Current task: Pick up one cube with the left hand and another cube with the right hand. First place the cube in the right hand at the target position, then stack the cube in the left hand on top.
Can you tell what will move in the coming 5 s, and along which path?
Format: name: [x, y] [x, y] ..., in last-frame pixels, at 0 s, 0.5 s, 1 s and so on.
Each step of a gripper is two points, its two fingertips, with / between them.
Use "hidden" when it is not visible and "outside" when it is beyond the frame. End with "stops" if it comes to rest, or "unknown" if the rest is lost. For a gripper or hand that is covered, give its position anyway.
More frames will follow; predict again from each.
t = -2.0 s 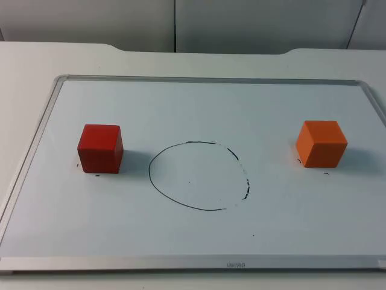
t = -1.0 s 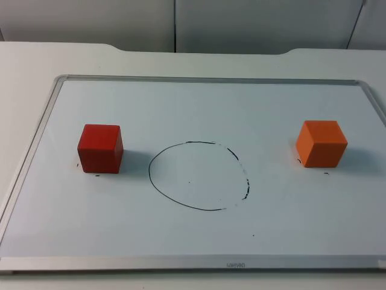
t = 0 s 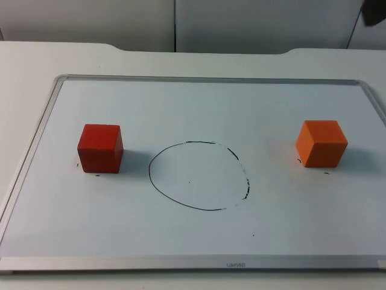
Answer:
orange cube: [321, 144] [321, 144] [321, 144] [323, 144] [332, 142] [335, 129] hidden hidden hidden hidden hidden
left gripper: outside outside outside outside outside outside outside outside outside [39, 60]/[118, 51] [55, 123]/[130, 114]
right gripper: [367, 25]/[385, 12] [310, 103]/[381, 94] [291, 149]/[359, 147] [297, 147]/[357, 150] [313, 148]/[357, 145] [316, 138]/[361, 134] outside outside outside outside outside

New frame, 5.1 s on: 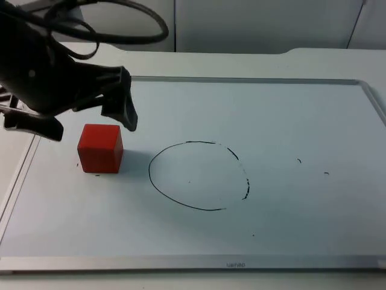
red cube: [100, 149] [100, 149] [100, 149] [100, 149] [101, 148] [101, 149] [86, 116] [57, 91] [34, 86] [31, 89] [33, 87]
orange cube: hidden hidden hidden hidden hidden hidden hidden hidden hidden [287, 83] [221, 124]
left gripper: [60, 138]/[133, 129] [72, 152]/[141, 144] [72, 153]/[139, 147] [72, 154]/[138, 151] [78, 147]/[127, 149] [79, 147]/[125, 150] [59, 112]/[114, 120] [25, 85]/[90, 97] [1, 78]/[69, 95] [1, 80]/[66, 100] [2, 76]/[67, 99]
right gripper: outside outside outside outside outside outside outside outside outside [270, 98]/[313, 76] [208, 140]/[243, 118]

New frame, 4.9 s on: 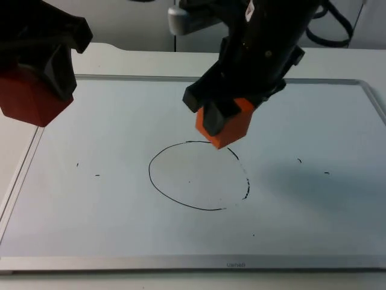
red cube: [33, 87] [33, 86] [33, 86] [33, 86] [33, 86] [33, 86] [33, 86] [87, 100] [141, 114] [195, 128] [201, 135]
orange cube: [224, 118] [210, 148] [206, 150] [207, 161] [201, 164] stops
left gripper: [2, 77]/[67, 99] [2, 76]/[68, 98] [2, 76]/[68, 98] [2, 76]/[68, 98] [2, 76]/[68, 98] [2, 76]/[68, 98] [2, 76]/[68, 98] [62, 90]/[118, 113] [121, 104]/[168, 127] [180, 118]/[218, 141] [186, 124]/[223, 147]
right gripper: [210, 134]/[247, 112] [197, 164]/[230, 143] [194, 167]/[227, 145] [195, 177]/[227, 155] [176, 182]/[226, 156] outside outside outside outside outside outside

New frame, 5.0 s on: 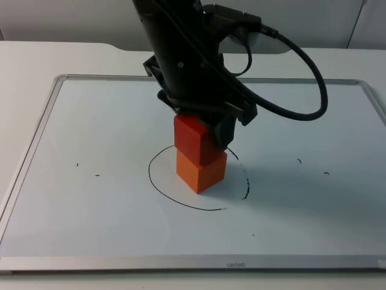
red cube: [201, 135] [207, 135] [208, 140] [208, 142] stops
left gripper: [186, 124]/[223, 147] [192, 125]/[229, 149] [193, 130]/[230, 153] [189, 131]/[230, 159] [185, 133]/[230, 164] [200, 93]/[244, 114] outside outside outside outside outside

